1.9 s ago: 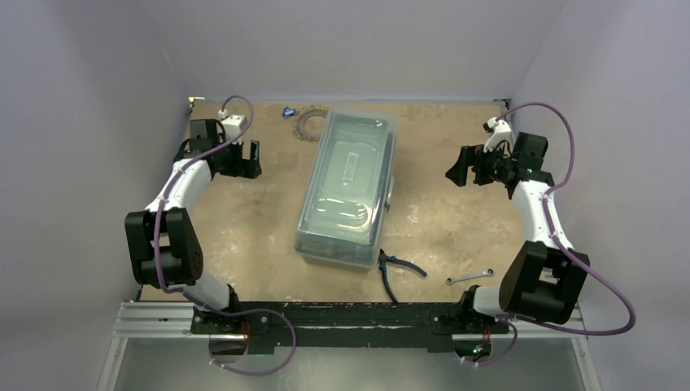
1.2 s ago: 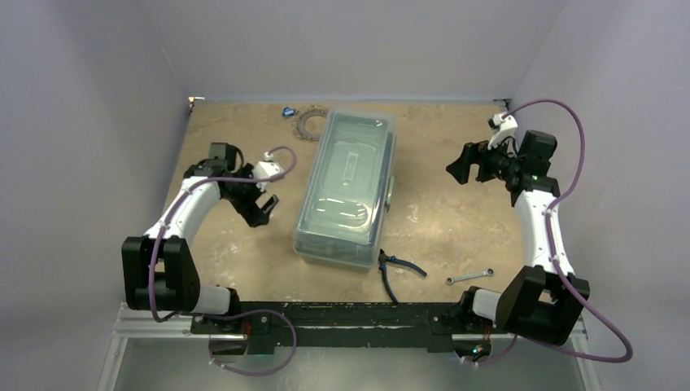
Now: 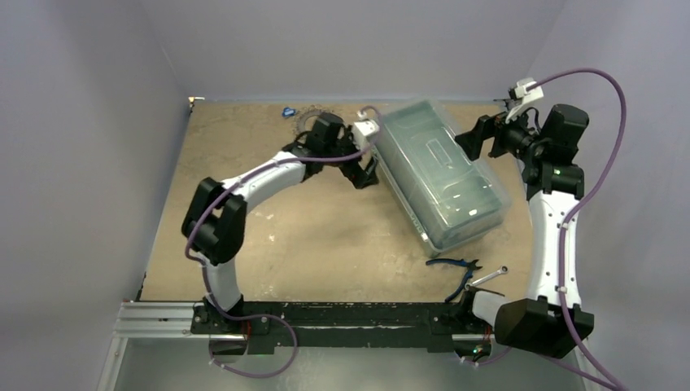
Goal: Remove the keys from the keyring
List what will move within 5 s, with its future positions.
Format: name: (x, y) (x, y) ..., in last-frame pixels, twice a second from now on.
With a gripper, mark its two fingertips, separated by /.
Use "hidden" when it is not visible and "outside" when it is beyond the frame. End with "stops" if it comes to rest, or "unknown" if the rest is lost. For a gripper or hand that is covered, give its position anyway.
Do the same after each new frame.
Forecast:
clear plastic lidded box: (441, 176) (441, 176) (441, 176) (452, 173) (474, 168) (497, 164) stops
large flat metal keyring: (315, 124) (315, 124) (315, 124) (315, 124) (315, 124) (315, 124) hidden (316, 167) (332, 198) (338, 207) (338, 206)
robot's left gripper: (362, 159)/(378, 180) (249, 135)/(273, 138) (252, 141)/(274, 142) (253, 141)/(275, 142) (260, 145)/(283, 149) (297, 115)/(317, 125) (314, 129)/(331, 139) (325, 173)/(335, 184) (329, 211)/(336, 226) (321, 204)/(324, 226) (331, 215)/(330, 228)
robot's right gripper: (456, 136)/(484, 124) (359, 161)/(377, 135) (354, 198)/(369, 172) (385, 199)/(401, 175) (424, 179)/(442, 155) (407, 168)/(429, 147) (397, 180)/(417, 163) (394, 180)/(413, 162) (393, 183)/(412, 166) (392, 196)/(410, 179) (391, 191)/(409, 172)

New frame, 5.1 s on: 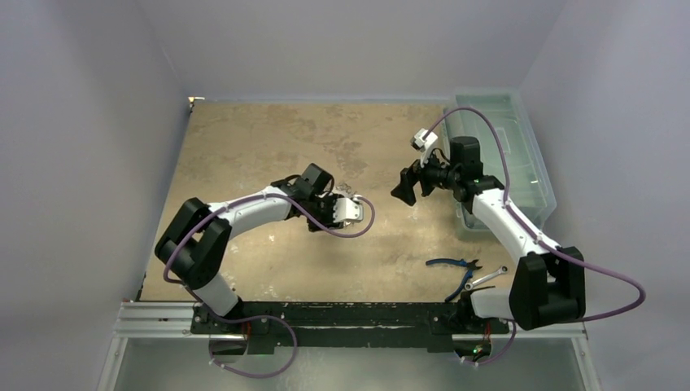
key with blue tag: hidden hidden hidden hidden hidden hidden (315, 208) (317, 206) (320, 215) (323, 228) (321, 229)
robot's left gripper: (330, 217)/(330, 229) (325, 227)/(325, 231) (326, 226)/(326, 227) (329, 221)/(329, 222) (331, 213)/(331, 214) (333, 206)/(333, 207) (336, 204)/(336, 204) (329, 197)/(330, 199) (306, 166)/(313, 188) (327, 194)/(325, 222) (339, 218)/(338, 221)
robot's right gripper: (391, 192)/(409, 172) (389, 196)/(405, 176) (385, 198)/(400, 173) (384, 211)/(396, 183) (365, 216)/(373, 184) (346, 226)/(350, 195) (344, 215)/(347, 196) (343, 201)/(343, 201) (347, 209)/(347, 208) (350, 215)/(350, 214) (348, 216)/(348, 214)

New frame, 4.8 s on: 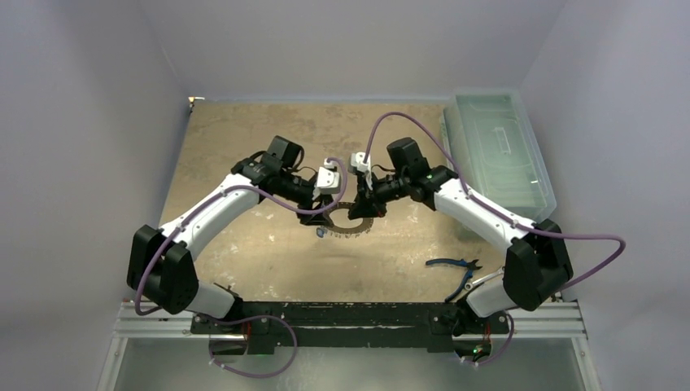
large flat metal keyring: (349, 218) (347, 203) (345, 188) (347, 180) (351, 175) (356, 171) stops
key with blue tag: (320, 232) (322, 225) (323, 218) (327, 205) (331, 200) (334, 195) (335, 196) (333, 199) (333, 200) (329, 200) (325, 197)
robot's left gripper: (336, 208)/(335, 224) (336, 208)/(336, 210) (334, 191)/(334, 193) (337, 183)/(337, 185) (333, 170)/(334, 181) (310, 161)/(319, 179) (323, 181)/(328, 200) (335, 194)/(337, 204) (337, 194)/(337, 198) (334, 198)/(334, 199) (329, 197)/(329, 198)
robot's right gripper: (348, 215)/(348, 215) (357, 210)/(357, 188) (361, 200)/(364, 175) (353, 196)/(353, 184) (353, 188)/(353, 187) (364, 177)/(364, 176) stops

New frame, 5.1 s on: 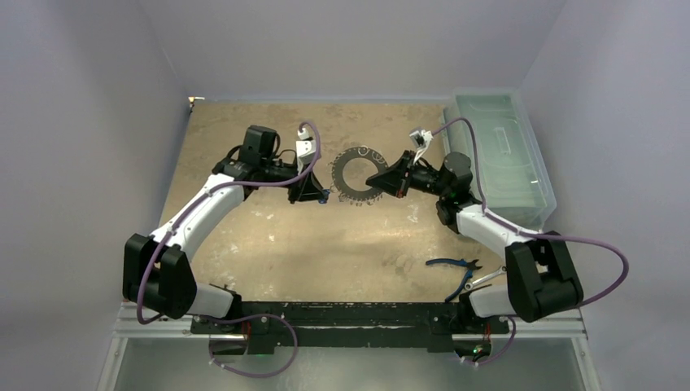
large flat metal keyring: (359, 174) (326, 203) (338, 212) (323, 220) (321, 231) (338, 228) (348, 228) (347, 227) (341, 226) (335, 225) (329, 221)
key with blue tag: (325, 197) (322, 195) (326, 194) hidden (323, 226) (322, 227) (334, 228) (336, 223) (327, 222) (319, 219) (314, 213)
robot's left gripper: (328, 195)/(328, 197) (327, 194)/(327, 195) (318, 190)/(318, 192) (317, 210)/(316, 212) (323, 204)/(322, 206) (330, 208)/(330, 210) (343, 221)/(344, 222) (345, 213)/(345, 213) (340, 210)/(340, 211) (329, 215)/(329, 215) (325, 209)/(326, 210)
robot's right gripper: (368, 179)/(368, 179) (365, 191)/(371, 180) (366, 197)/(373, 183) (368, 197)/(372, 186) (366, 199)/(369, 190) (365, 199)/(368, 191) (367, 196)/(369, 190) (356, 212)/(357, 202) (351, 212)/(353, 200) (344, 218)/(346, 205) (338, 218)/(341, 204)

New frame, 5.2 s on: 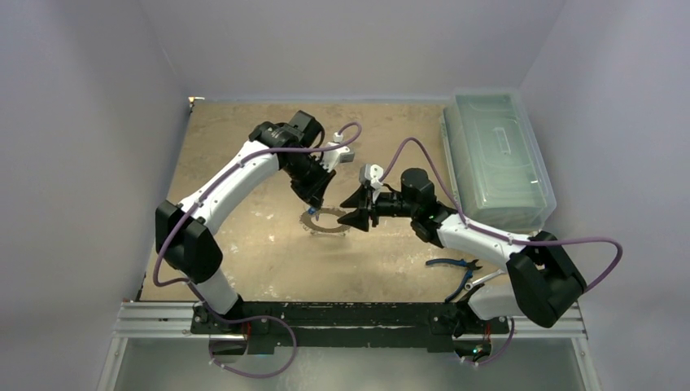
large flat metal keyring: (328, 220) (330, 218) (332, 217) (335, 224) (334, 223) (332, 223) (330, 223) (331, 224) (332, 225) (337, 229) (341, 246)
key with blue tag: (313, 211) (313, 207) (317, 206) (320, 207) (320, 209) (320, 211) (321, 215) (316, 212) (312, 211) (310, 216) (311, 233)
robot's left gripper: (320, 207)/(320, 208) (316, 196)/(317, 197) (323, 201)/(324, 202) (328, 204)/(329, 205) (326, 205)/(327, 206) (329, 206)/(329, 207) (328, 210)/(329, 211) (325, 207)/(325, 208) (320, 205)/(320, 206) (316, 211)/(316, 212) (317, 228)/(318, 229)
robot's right gripper: (338, 219)/(340, 205) (331, 223)/(335, 207) (325, 217)/(335, 192) (322, 211)/(329, 193) (325, 212)/(328, 199) (322, 214)/(326, 198) (321, 213)/(324, 200) (322, 213)/(323, 206) (322, 215)/(323, 207) (321, 221)/(319, 214) (330, 237)/(326, 231)

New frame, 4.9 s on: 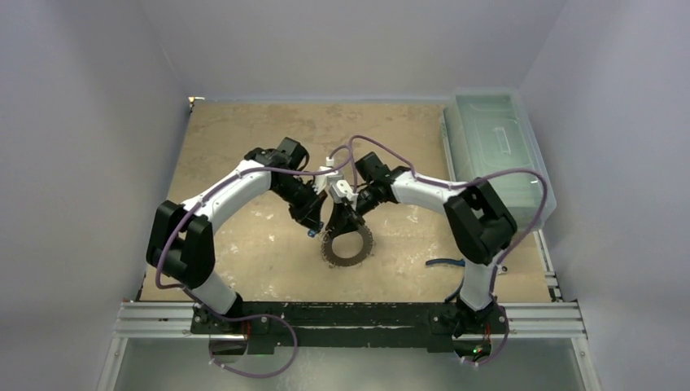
large flat metal keyring: (347, 244) (320, 255) (324, 259) (325, 259) (324, 259) (323, 259) (312, 259) (317, 257) (320, 260) (331, 259) (343, 258)
key with blue tag: (313, 232) (304, 235) (306, 240) (307, 240) (307, 240) (306, 239) (299, 238) (297, 238) (299, 241) (305, 246) (313, 251)
robot's left gripper: (319, 229)/(320, 230) (310, 231)/(310, 232) (311, 236)/(312, 236) (312, 235)/(313, 235) (312, 234)/(313, 234) (312, 234)/(312, 234) (305, 234)/(306, 234) (301, 234)/(302, 234) (305, 236)/(305, 237) (312, 244)/(313, 244) (320, 246)/(321, 247)
robot's right gripper: (331, 237)/(328, 231) (339, 245)/(333, 233) (337, 218)/(338, 208) (315, 233)/(316, 222) (314, 236)/(318, 226) (310, 236)/(314, 227) (312, 232)/(312, 231) (315, 230)/(315, 230) (317, 233)/(317, 233) (323, 234)/(323, 234) (323, 241)/(323, 240)

